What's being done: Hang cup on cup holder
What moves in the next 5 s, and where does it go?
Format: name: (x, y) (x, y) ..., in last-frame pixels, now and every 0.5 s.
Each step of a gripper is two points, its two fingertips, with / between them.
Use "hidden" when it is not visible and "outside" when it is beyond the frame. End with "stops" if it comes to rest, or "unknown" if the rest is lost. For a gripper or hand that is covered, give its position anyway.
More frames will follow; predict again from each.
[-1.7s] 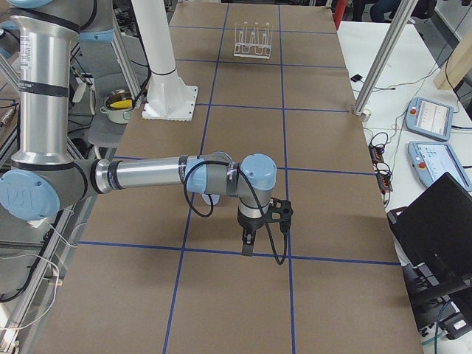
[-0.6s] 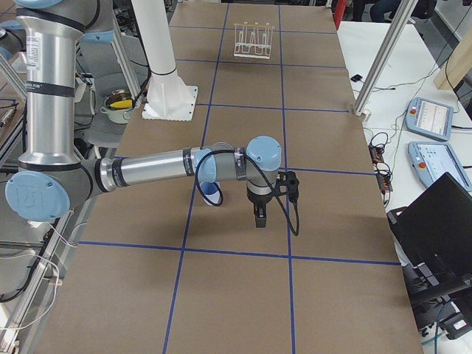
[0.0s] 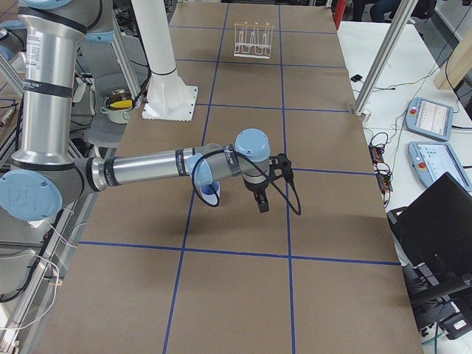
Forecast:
light blue cup: (211, 193) (211, 193) (211, 193) (211, 193) (215, 186) (219, 179) hidden hidden hidden hidden (253, 44)
robot's left gripper: outside outside outside outside outside outside outside outside outside (279, 4)/outside (271, 13)/(273, 4)
robot's right gripper: (255, 184)/(262, 207) (235, 174)/(241, 194) (218, 179)/(224, 197) (215, 188)/(220, 203) (216, 194)/(217, 199) (219, 186)/(219, 187) (238, 167)/(239, 168) (264, 128)/(264, 129) (269, 97)/(269, 98) (264, 73)/(264, 74) (253, 55)/(254, 56)

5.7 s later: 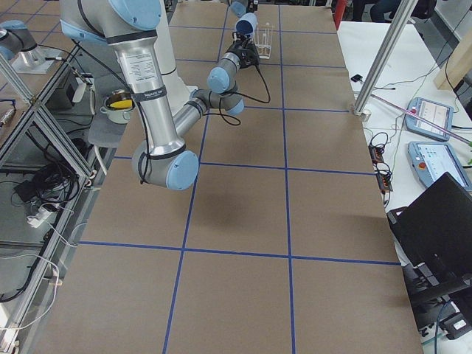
light blue cup: (246, 24) (243, 22) (240, 21) (240, 21) (240, 21) (238, 21) (241, 20) (245, 18) (253, 17) (262, 15) (271, 10)
robot's left gripper: (249, 25)/(254, 11) (242, 21)/(249, 4) (240, 22)/(247, 6) (238, 23)/(245, 7) (236, 23)/(243, 8) (236, 24)/(241, 11) (236, 23)/(241, 10) (241, 20)/(246, 6) (251, 13)/outside (260, 17)/(262, 6) (271, 6)/outside
robot's right gripper: (247, 37)/(248, 38) (245, 35)/(245, 36) (241, 34)/(242, 35) (241, 33)/(241, 34) (241, 33)/(241, 34) (240, 31)/(241, 33) (236, 23)/(241, 37) (237, 38)/(243, 58) (255, 71)/(258, 92) (275, 107)/(274, 129) (275, 153)/(276, 174)

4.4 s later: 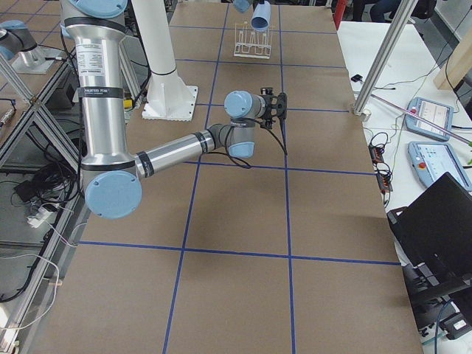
light blue cup: (261, 16) (270, 10) (276, 7) (275, 9) (275, 11) (273, 14) (270, 19) (268, 23) (268, 28) (268, 32) (267, 36)
robot's left gripper: (258, 17)/(261, 5) (270, 7)/outside (274, 2)/outside (280, 1)/(278, 0) (277, 2)/(274, 5) (269, 7)/(265, 13) (266, 13)/(263, 19) (268, 17)/(264, 23) (267, 22)/(263, 27) (269, 27)/(265, 33) (267, 30)/(263, 35)
robot's right gripper: (273, 100)/(273, 122) (275, 146)/(276, 167) (271, 180)/(275, 201) (263, 200)/(271, 222) (258, 207)/(266, 230) stops

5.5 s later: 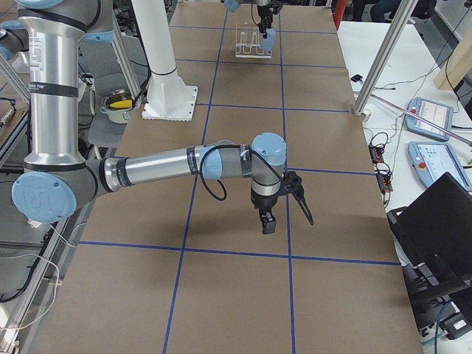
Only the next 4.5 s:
robot's left gripper: (268, 34)/(263, 40) (269, 34)/(263, 40) (269, 24)/(263, 31) (271, 4)/(265, 12) outside outside stops

